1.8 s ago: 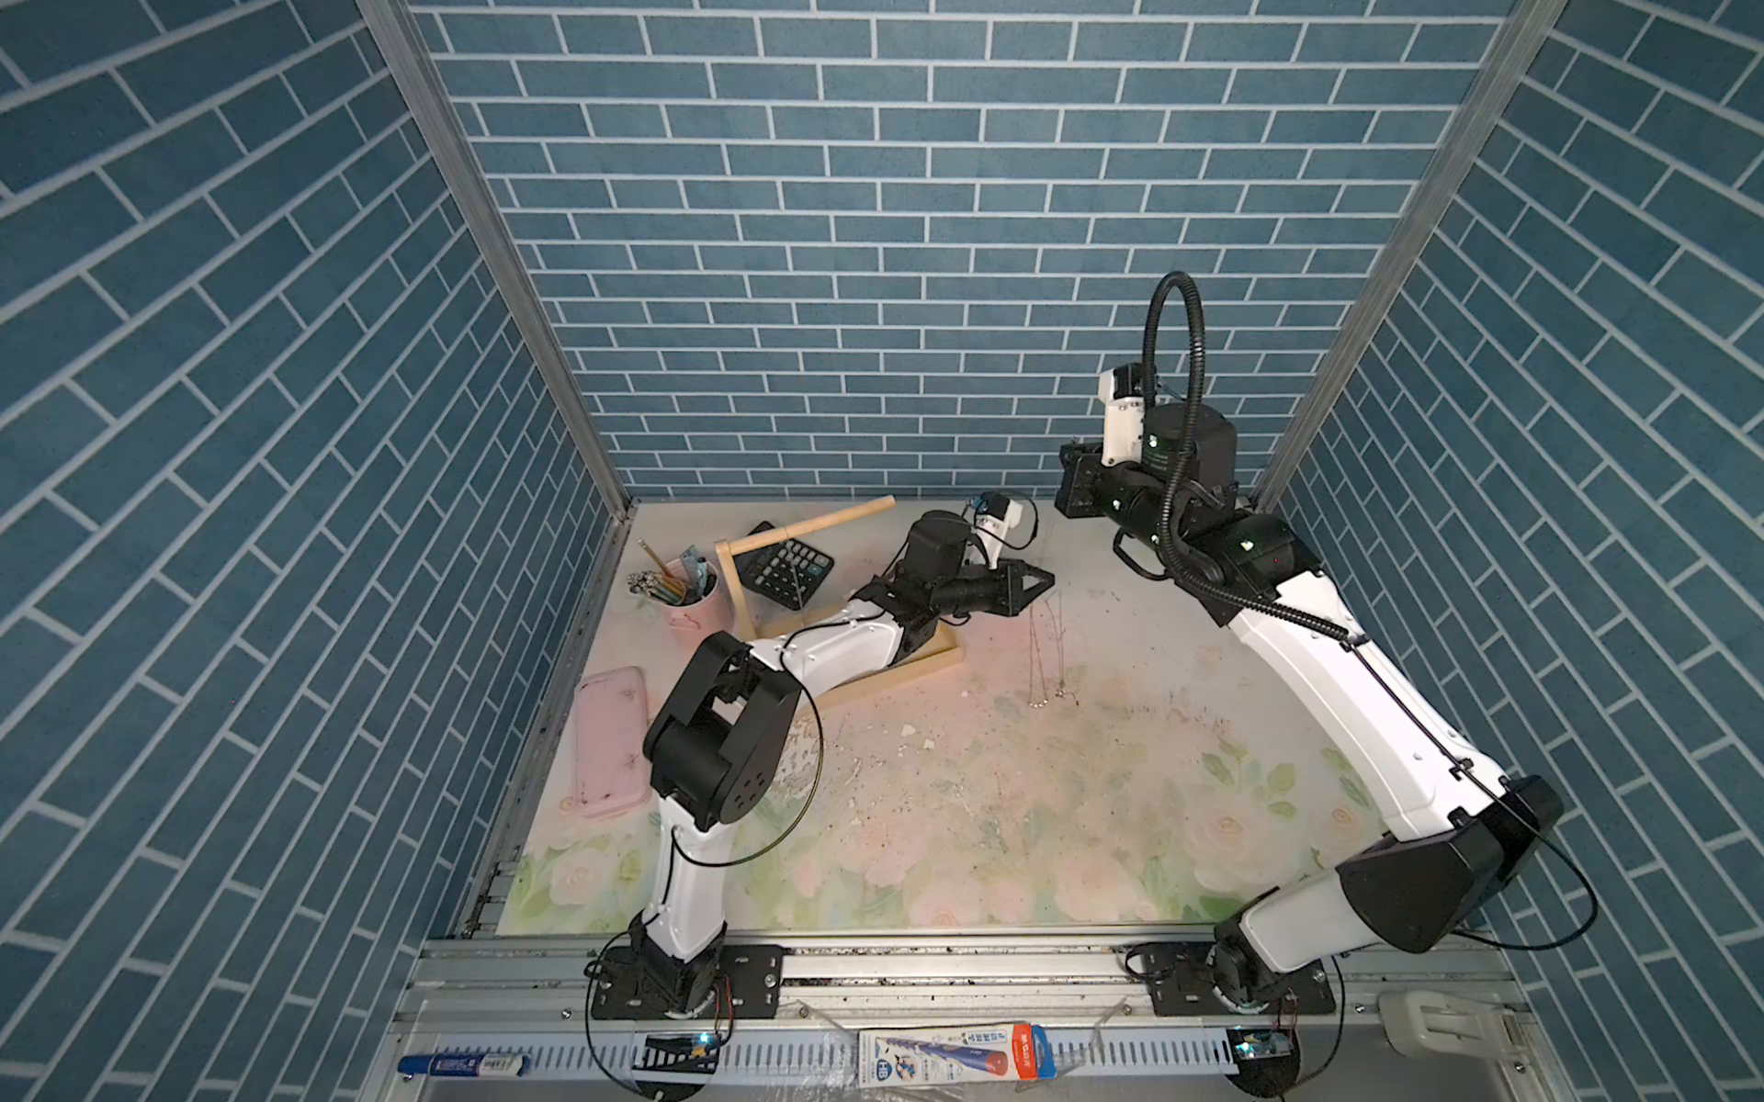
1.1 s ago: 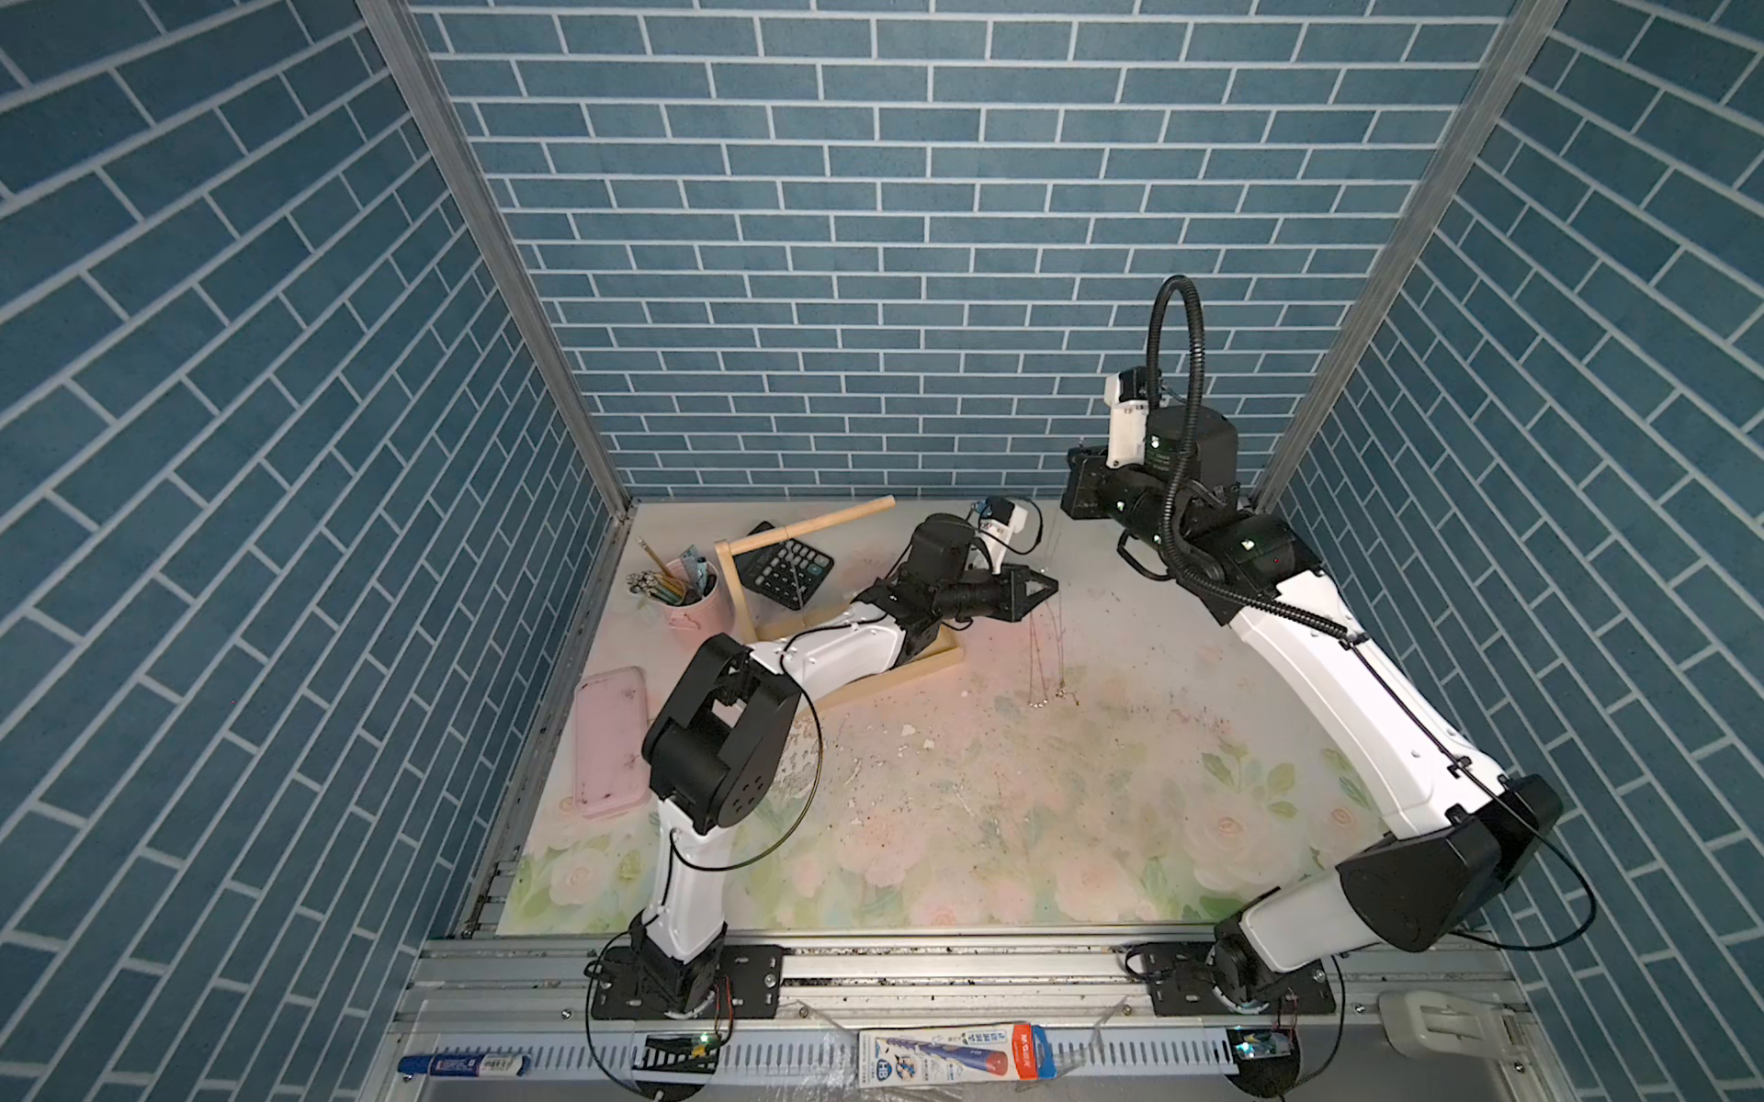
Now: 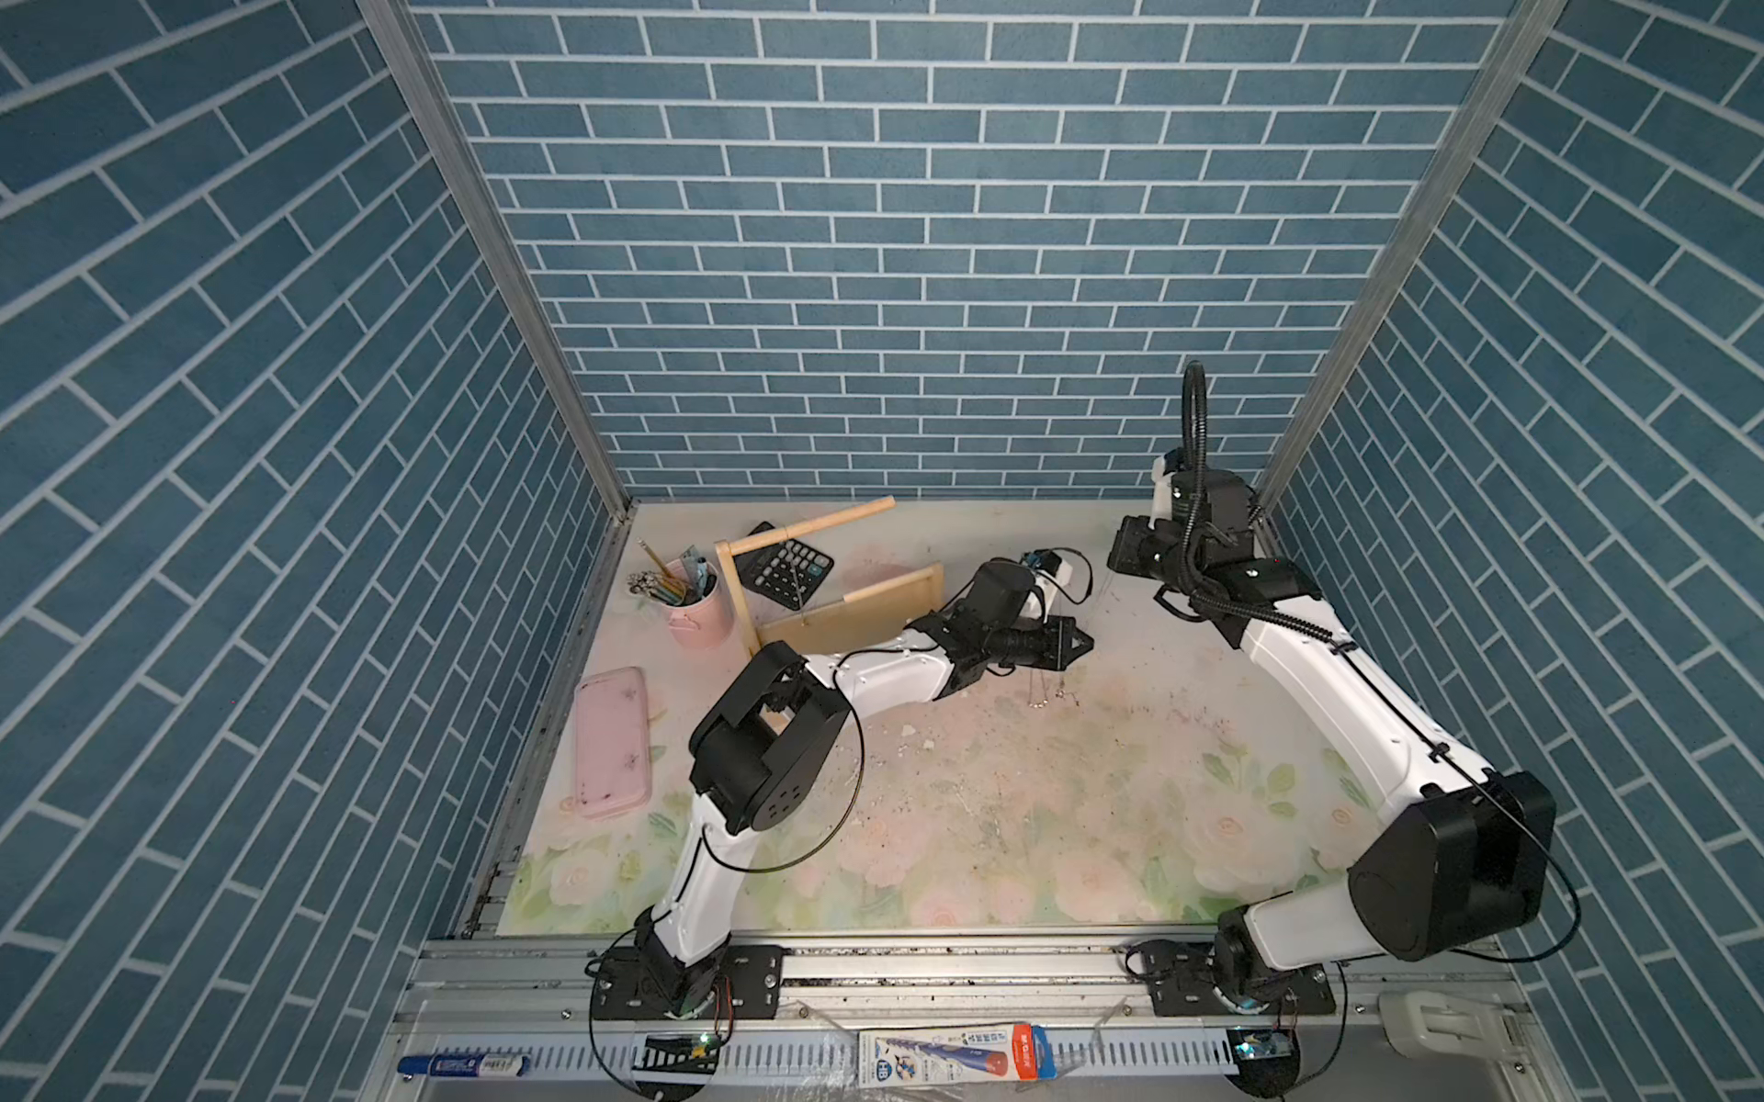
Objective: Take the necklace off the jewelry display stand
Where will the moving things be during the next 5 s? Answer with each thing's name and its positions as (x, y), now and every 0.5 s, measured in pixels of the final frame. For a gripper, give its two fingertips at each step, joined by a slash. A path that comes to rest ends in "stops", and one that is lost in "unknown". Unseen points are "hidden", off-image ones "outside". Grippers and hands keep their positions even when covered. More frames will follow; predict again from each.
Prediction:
thin chain necklace with pendant: (1100, 606) (1111, 625) (1109, 636) (1108, 645) stops
robot's left gripper: (1091, 643)/(1093, 644) (1098, 667)/(1100, 667) (1107, 685)/(1109, 685) (1105, 691)/(1107, 690) (1112, 693)/(1114, 693) (1114, 704)/(1116, 704) (1110, 713)/(1113, 713) stops
robot's right gripper: (1123, 532)/(1124, 532) (1138, 548)/(1139, 548) (1125, 565)/(1126, 566) (1116, 582)/(1117, 582) stops

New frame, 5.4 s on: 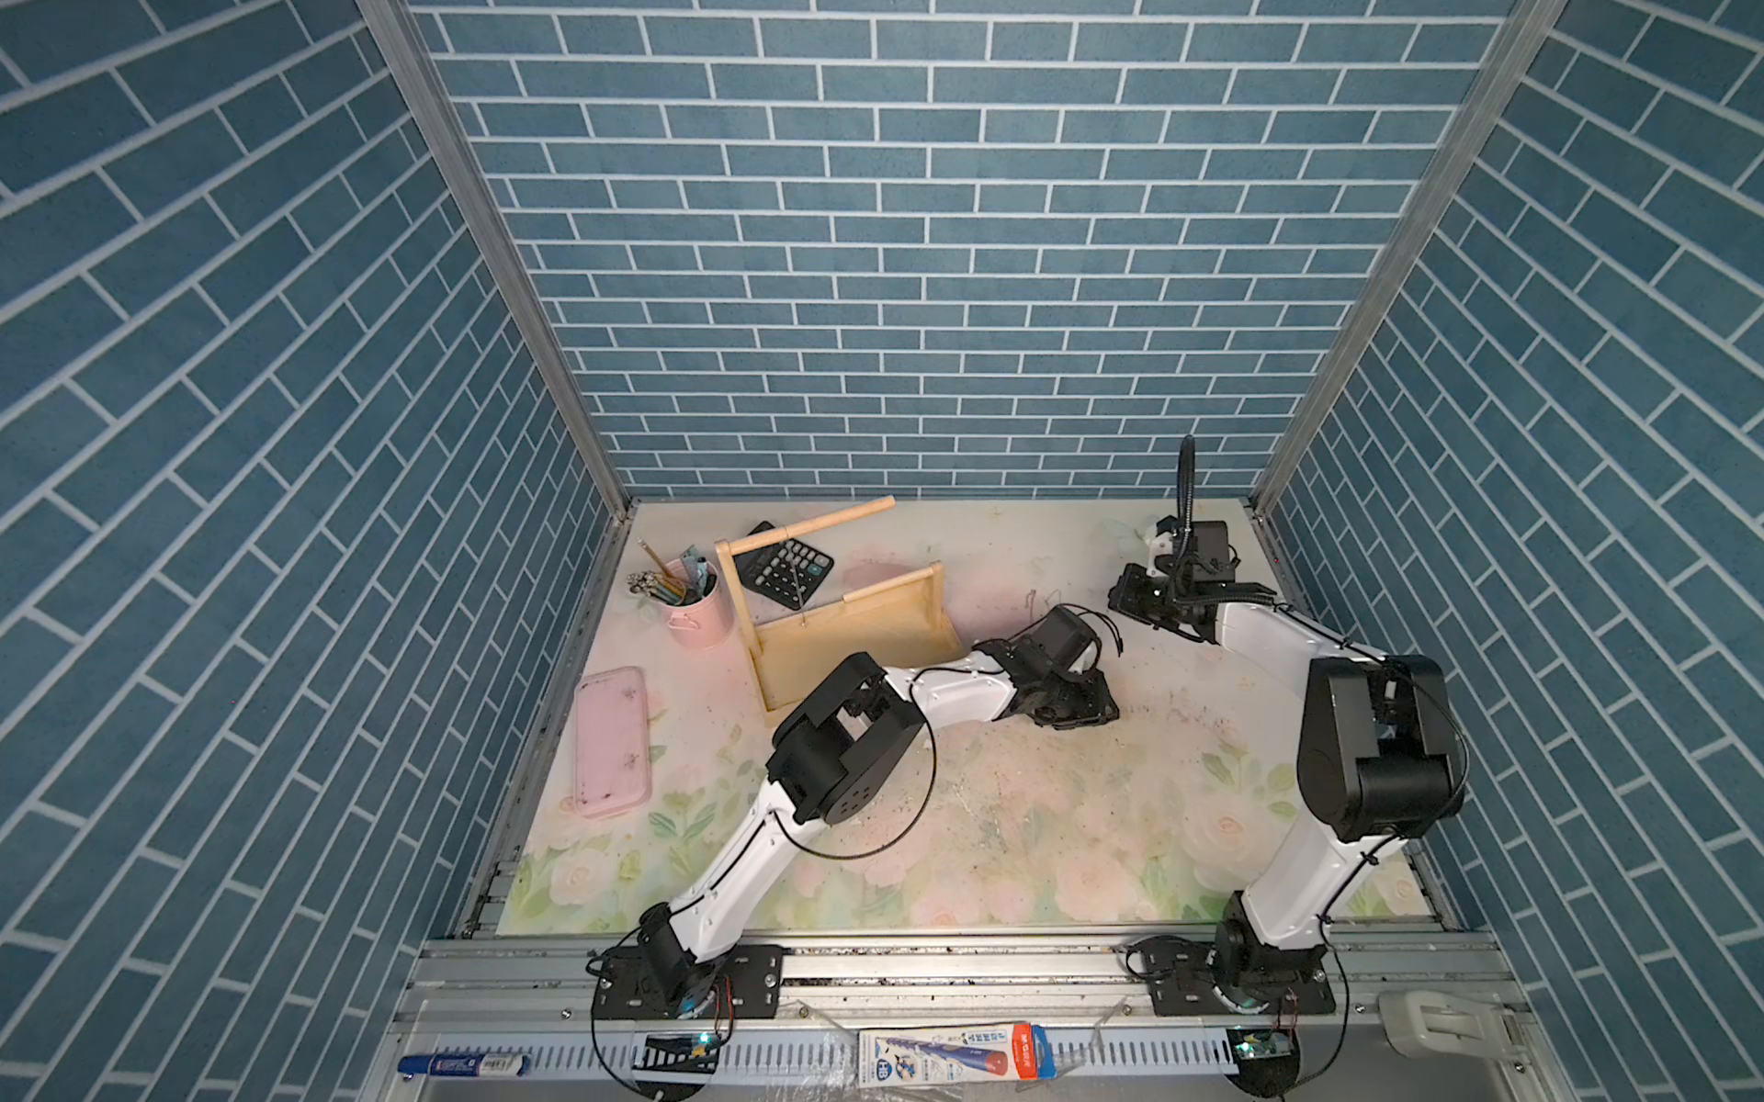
robot's left gripper: (1096, 717)/(1117, 714) (1095, 719)/(1118, 716) (1086, 717)/(1122, 712) (1070, 714)/(1115, 707) (1066, 687)/(1121, 677) (1057, 682)/(1113, 670) (1054, 679)/(1110, 666) (1055, 678)/(1110, 665) (1055, 676)/(1110, 664) (1055, 676)/(1110, 666) (1055, 659)/(1113, 656)

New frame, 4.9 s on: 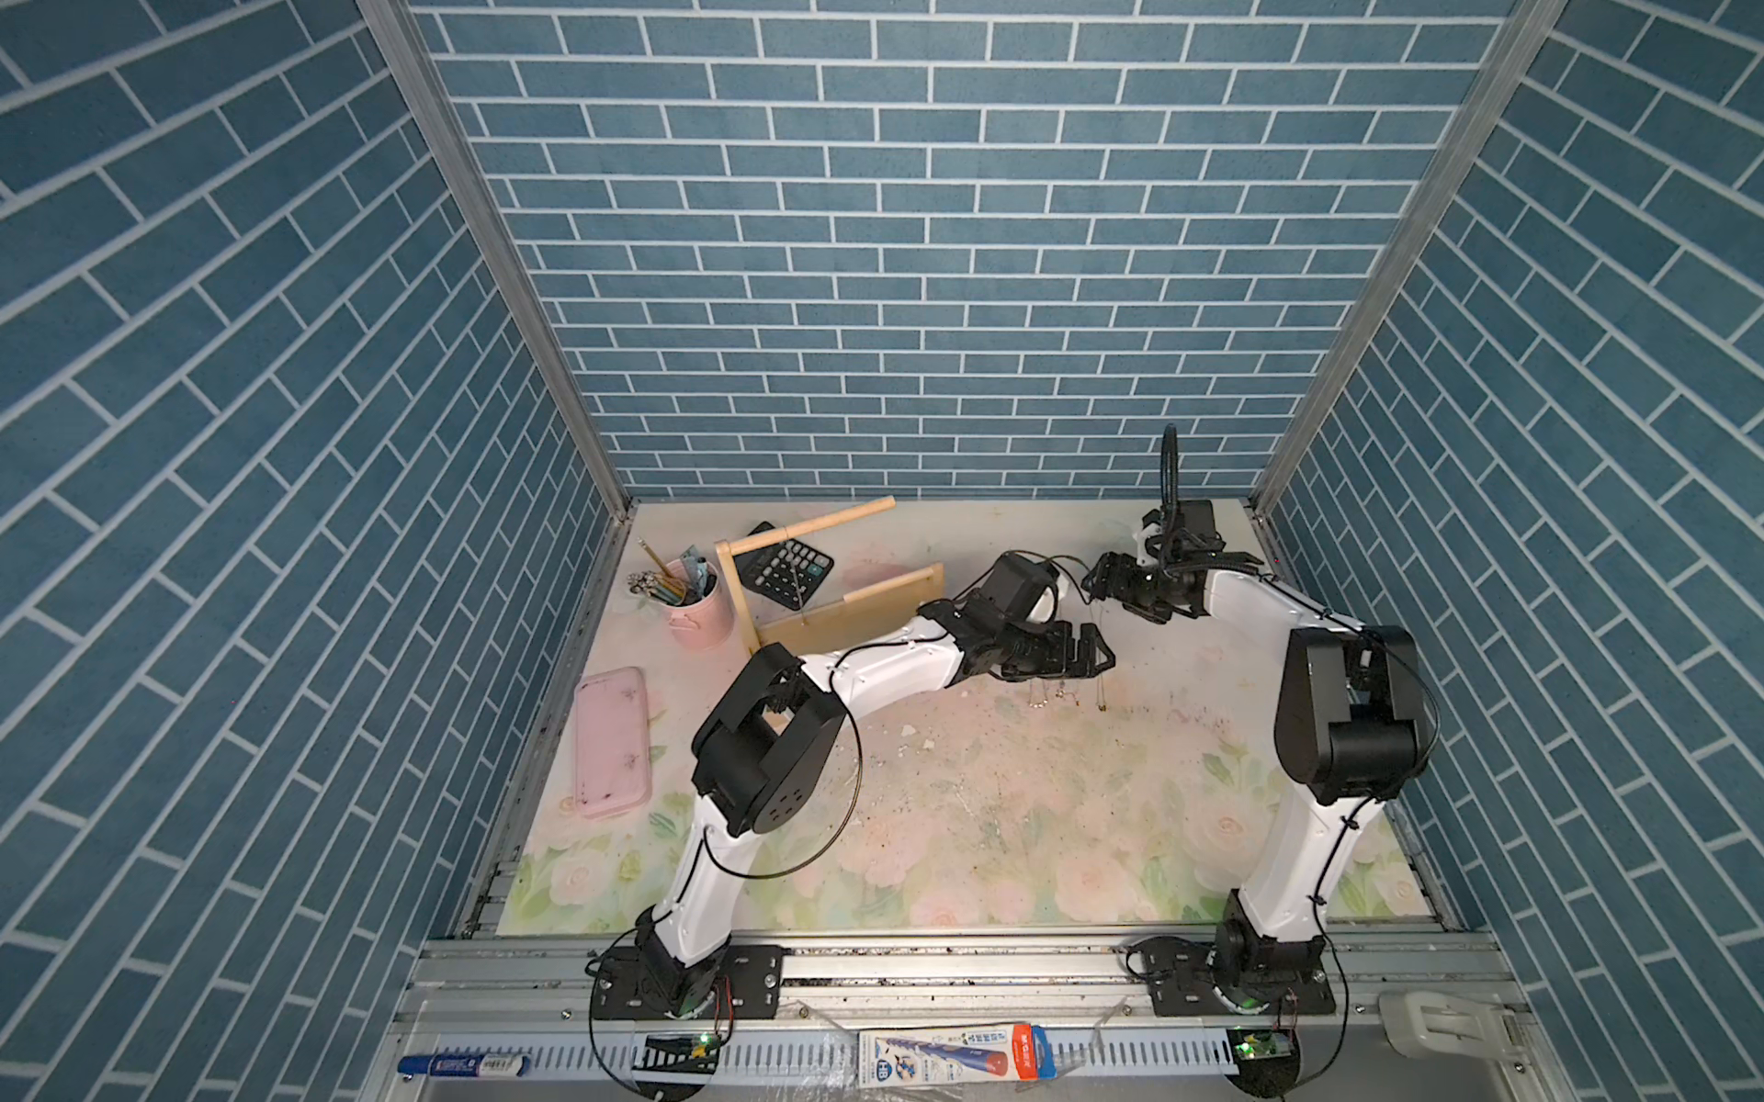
robot's left gripper: (1056, 665)/(1113, 660) (1031, 627)/(1095, 637) (932, 565)/(1004, 576) (831, 559)/(902, 553) (782, 578)/(853, 566) (767, 600)/(830, 577) (755, 612)/(799, 574) (737, 617)/(766, 571) stops
robot's right gripper: (1084, 584)/(1122, 601) (1093, 576)/(1132, 593) (1074, 563)/(1115, 577) (1057, 565)/(1102, 574) (1034, 556)/(1081, 559) (984, 548)/(1033, 546) (921, 552)/(967, 546) (839, 564)/(881, 552) (792, 560)/(826, 548) (774, 557)/(794, 550) (776, 551)/(785, 548)

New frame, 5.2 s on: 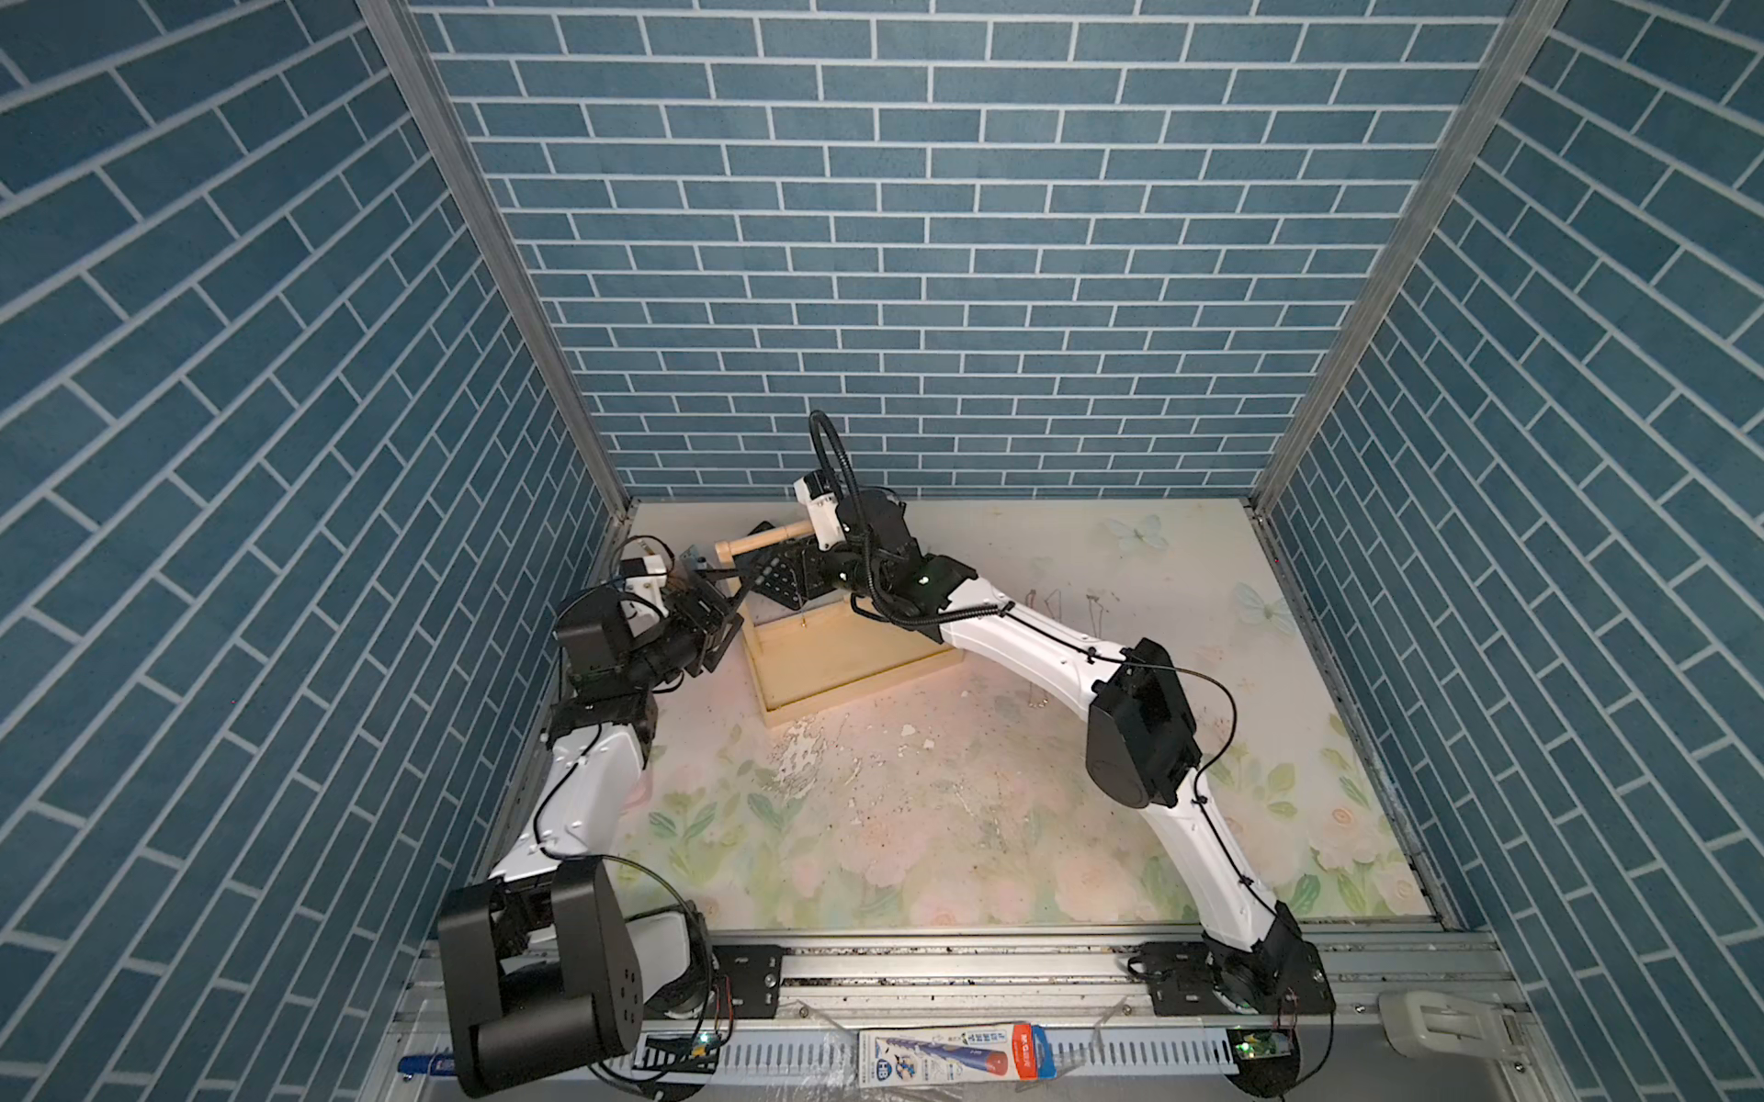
thin silver chain necklace: (794, 581) (794, 581) (794, 581) (799, 581) (809, 580) (814, 575) (821, 571) (833, 566) (853, 554) (877, 536) (914, 532)
robot's left gripper: (741, 615)/(754, 572) (741, 616)/(754, 573) (741, 616)/(754, 573) (741, 616)/(754, 573) (741, 616)/(754, 573) (744, 616)/(758, 574) (761, 618)/(778, 579) (776, 613)/(796, 575) (793, 604)/(818, 569) (815, 595)/(844, 562) (838, 586)/(871, 556)
robot's right gripper: (776, 553)/(782, 551) (779, 548)/(780, 547) (780, 547)/(781, 547) (787, 547)/(788, 546) (792, 535)/(792, 534) (794, 523)/(795, 523) (801, 516)/(802, 516) (817, 499)/(818, 499) (842, 486)/(843, 486) (870, 459)/(871, 459) (904, 452)/(905, 452)

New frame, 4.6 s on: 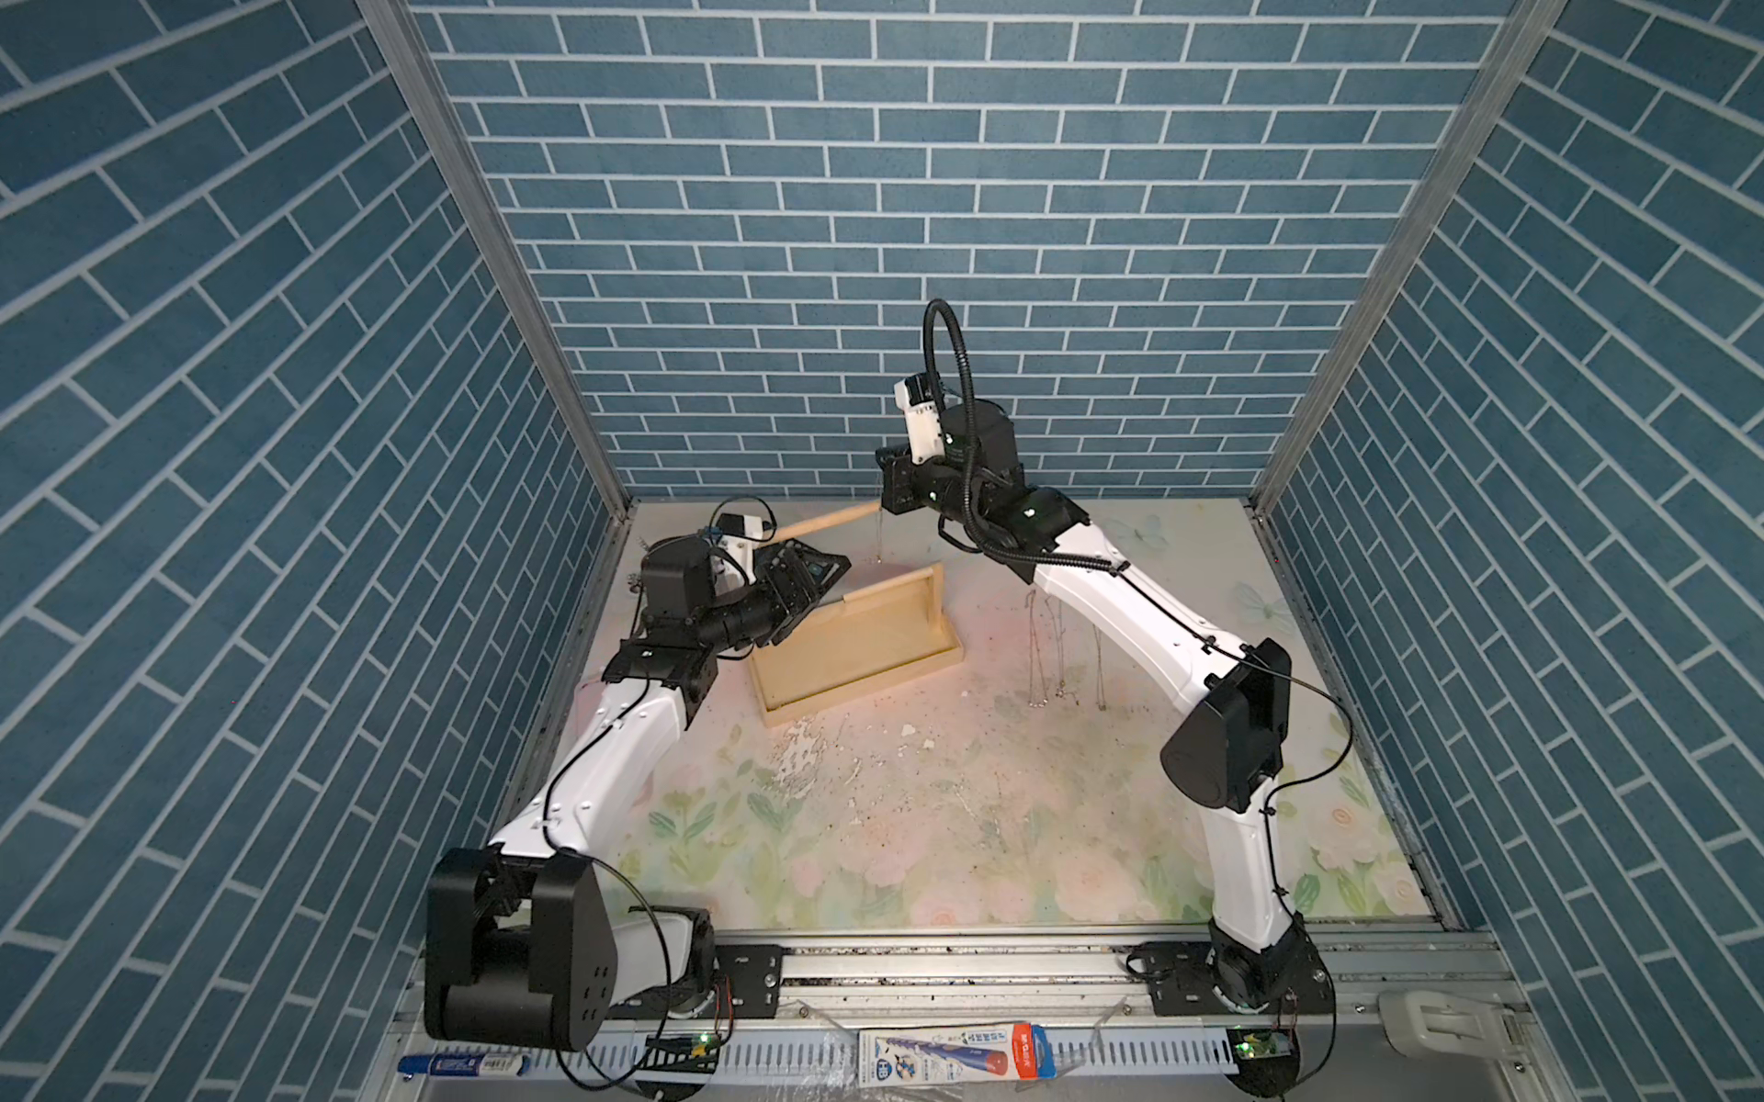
thin silver chain necklace: (882, 532) (922, 533) (963, 534) (998, 535) (1014, 537) (1027, 538) (1041, 546) (1061, 555) (1073, 561) (1080, 564) (1086, 568)
robot's left gripper: (819, 596)/(848, 563) (844, 585)/(878, 555) (880, 584)/(919, 559) (932, 584)/(979, 569) (973, 593)/(1029, 594) (981, 592)/(1040, 600) (989, 587)/(1049, 597) (1006, 590)/(1066, 603) (1026, 574)/(1087, 590) stops
robot's right gripper: (877, 454)/(877, 454) (911, 453)/(912, 453) (956, 451)/(957, 451) (1002, 461)/(1002, 461) (1015, 462)/(1015, 462) (1027, 461)/(1028, 461) (1042, 469)/(1043, 469) (1062, 482)/(1063, 481) (1074, 493)/(1075, 493) (1083, 494)/(1084, 494) (1089, 499)/(1090, 498)

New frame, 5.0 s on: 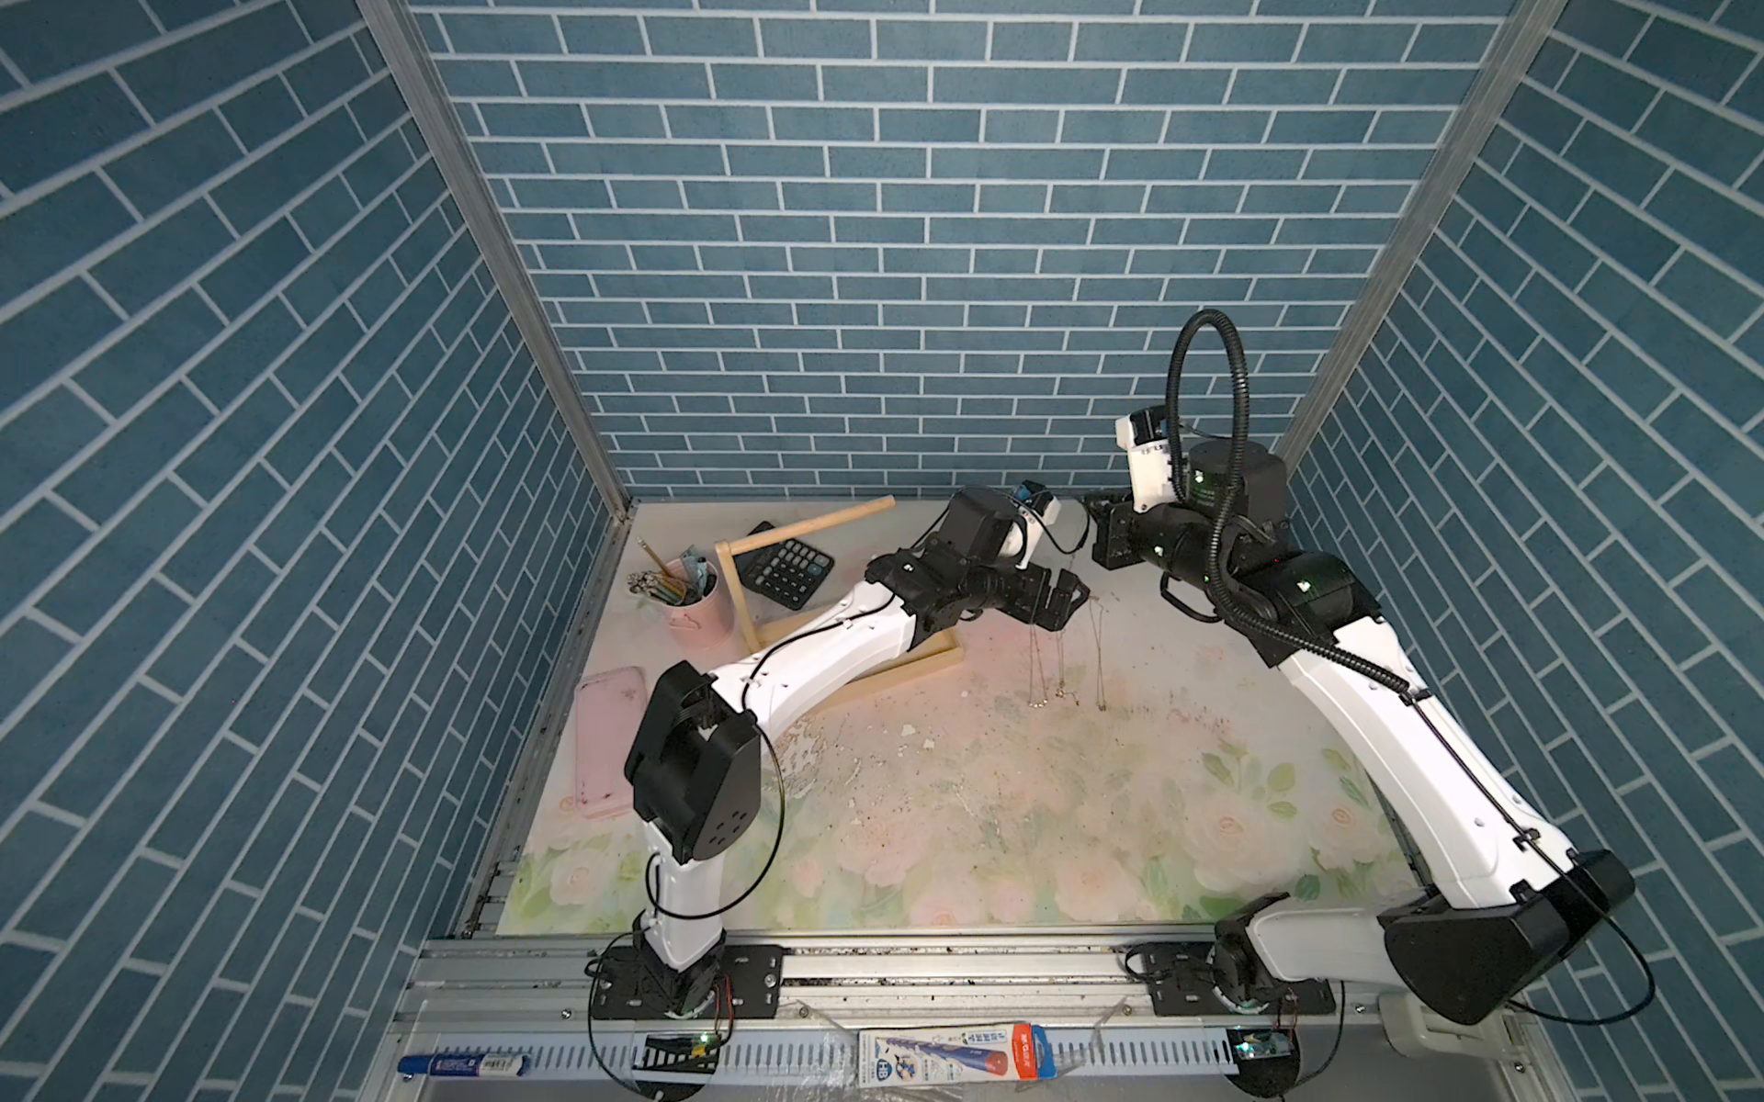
thin silver chain necklace: (1086, 568) (1096, 570) (1105, 570) stops
robot's left gripper: (1028, 569)/(1087, 594) (1041, 568)/(1095, 594) (1059, 579)/(1098, 598) (1075, 585)/(1106, 601) (1079, 588)/(1107, 604) (1083, 587)/(1107, 602) (1091, 595)/(1107, 604) (1098, 590)/(1109, 597) (1102, 591)/(1110, 596) (1099, 599)/(1106, 603) (1095, 608)/(1101, 611)
robot's right gripper: (1089, 499)/(1090, 498) (1097, 499)/(1098, 499) (1115, 497)/(1116, 496) stops

